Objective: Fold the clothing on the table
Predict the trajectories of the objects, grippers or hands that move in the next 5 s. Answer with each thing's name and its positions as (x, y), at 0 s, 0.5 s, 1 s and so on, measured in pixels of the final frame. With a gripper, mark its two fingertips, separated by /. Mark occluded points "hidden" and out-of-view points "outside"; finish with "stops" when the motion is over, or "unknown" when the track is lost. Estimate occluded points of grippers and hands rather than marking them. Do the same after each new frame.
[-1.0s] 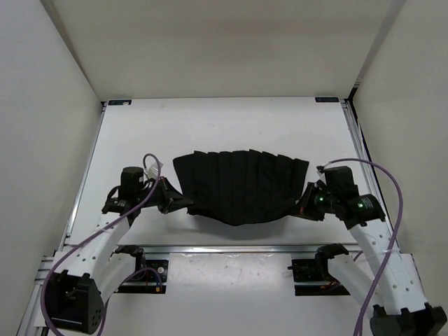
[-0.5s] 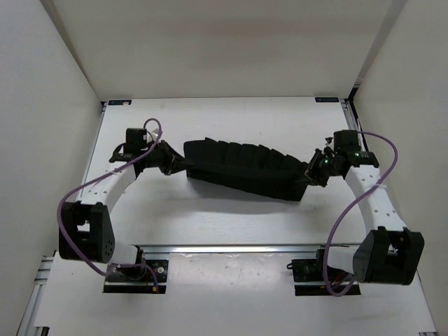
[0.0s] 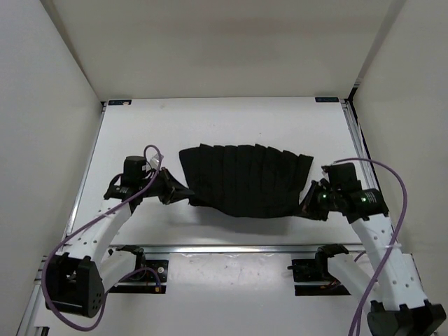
black pleated skirt: (246, 180) (254, 178) (255, 171) (255, 167) (255, 167) (255, 167) (252, 167) (250, 169) (259, 171) (267, 168) (263, 167)
robot's left gripper: (193, 193)/(193, 193) (206, 158)/(206, 158) (213, 155)/(213, 155) (210, 141)/(211, 136) (182, 159)/(187, 155) (182, 182)/(187, 178) (186, 182)/(191, 178) (183, 171)/(189, 168) (188, 158)/(195, 155) (203, 174)/(210, 171) (218, 173)/(224, 170)
robot's right gripper: (293, 212)/(293, 212) (302, 193)/(302, 193) (304, 174)/(304, 174) (309, 147)/(313, 152) (311, 162)/(321, 168) (309, 176)/(322, 185) (292, 168)/(300, 176) (291, 177)/(291, 177) (306, 178)/(306, 178) (316, 159)/(316, 159) (277, 152)/(277, 152)

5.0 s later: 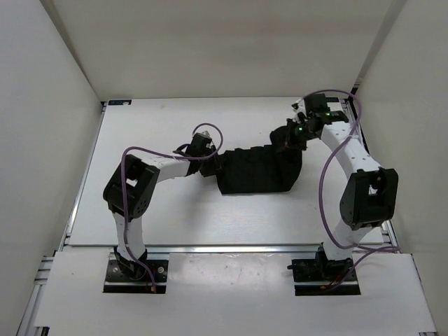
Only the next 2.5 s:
black pleated skirt: (262, 167) (250, 167) (243, 167) stops
robot's left gripper: (218, 173)/(224, 170) (218, 176)/(224, 174) (194, 174)/(200, 170) (228, 151)/(228, 151) (222, 191)/(222, 191) (187, 164)/(191, 162)
robot's right gripper: (277, 152)/(277, 152) (240, 153)/(240, 153) (226, 152)/(230, 156) (278, 144)/(278, 144) (288, 152)/(288, 152) (294, 160)/(301, 166)

